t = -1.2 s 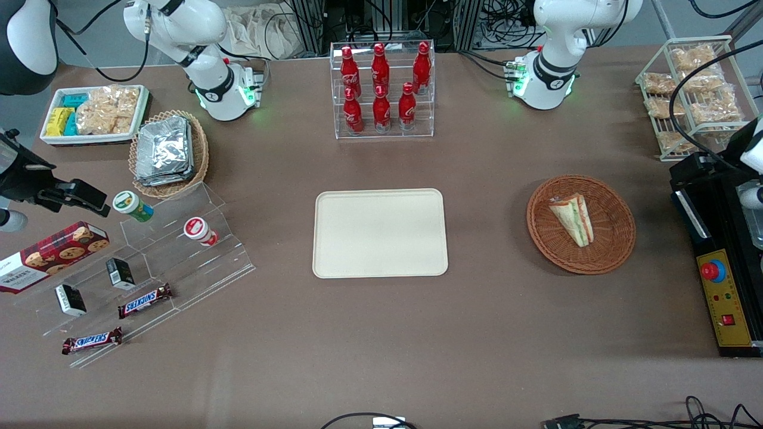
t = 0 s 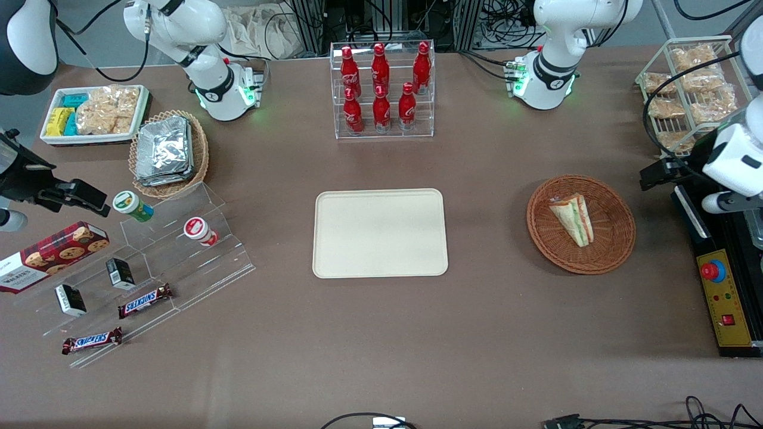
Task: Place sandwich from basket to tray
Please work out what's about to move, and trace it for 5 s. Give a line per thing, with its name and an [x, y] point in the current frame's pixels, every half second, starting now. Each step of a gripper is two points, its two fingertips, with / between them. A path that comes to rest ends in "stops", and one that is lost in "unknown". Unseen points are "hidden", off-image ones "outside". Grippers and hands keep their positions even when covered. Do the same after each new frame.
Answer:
wrapped triangular sandwich: [573, 219] [573, 220] [573, 221] [573, 222] [573, 222] [576, 219] [599, 198] [566, 189] [519, 182] [467, 187] [443, 217]
gripper: [644, 186]/[691, 179] [609, 193]/[648, 183] [580, 202]/[613, 192] [563, 215]/[594, 206] [558, 219]/[586, 211] [566, 217]/[578, 214] [592, 194]/[598, 192] [620, 161]/[627, 160] [535, 153]/[543, 153] [453, 152]/[460, 152] [434, 199]/[439, 200]

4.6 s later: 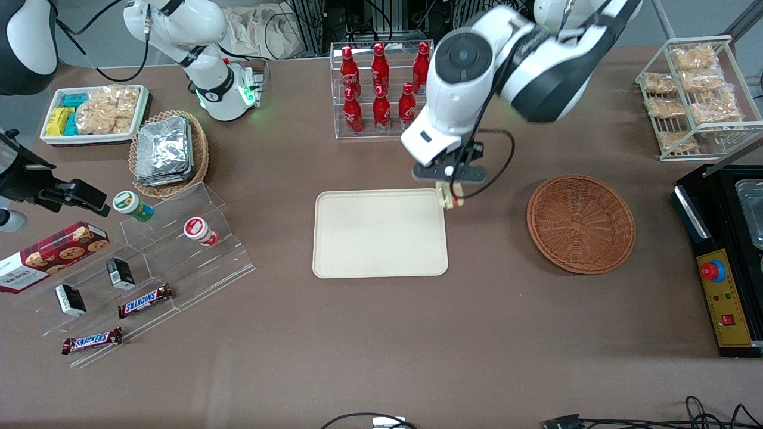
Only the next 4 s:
wrapped triangular sandwich: [449, 193] [440, 228] [437, 237] [433, 237] [428, 236] [424, 232] stops
gripper: [443, 166]/[449, 166] [433, 208]/[438, 209] [429, 221]/[434, 222] [424, 221]/[429, 222] [415, 221]/[438, 223] [412, 223]/[446, 224] [463, 204]/[505, 200] [579, 188]/[625, 181] [633, 174]/[681, 166]

